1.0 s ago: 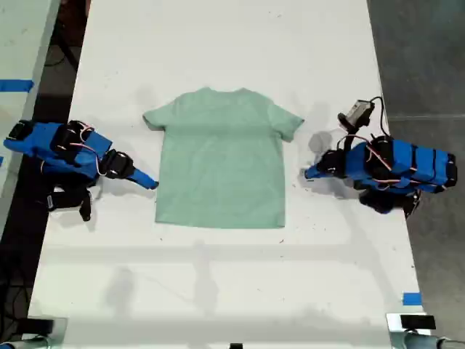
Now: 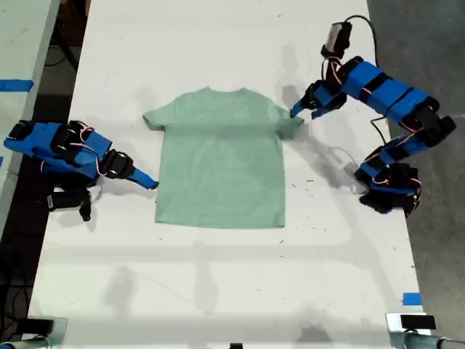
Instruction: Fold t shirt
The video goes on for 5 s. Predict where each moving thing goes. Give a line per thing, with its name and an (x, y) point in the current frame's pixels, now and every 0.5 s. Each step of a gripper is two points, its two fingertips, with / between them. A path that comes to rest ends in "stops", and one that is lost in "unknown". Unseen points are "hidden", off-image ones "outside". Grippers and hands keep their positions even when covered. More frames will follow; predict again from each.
robot's right gripper: (310, 111)/(325, 115) (307, 117)/(313, 119) (281, 102)/(283, 102) (241, 135)/(245, 135) (276, 122)/(285, 122) (310, 168)/(311, 168) (313, 171)/(314, 171) stops

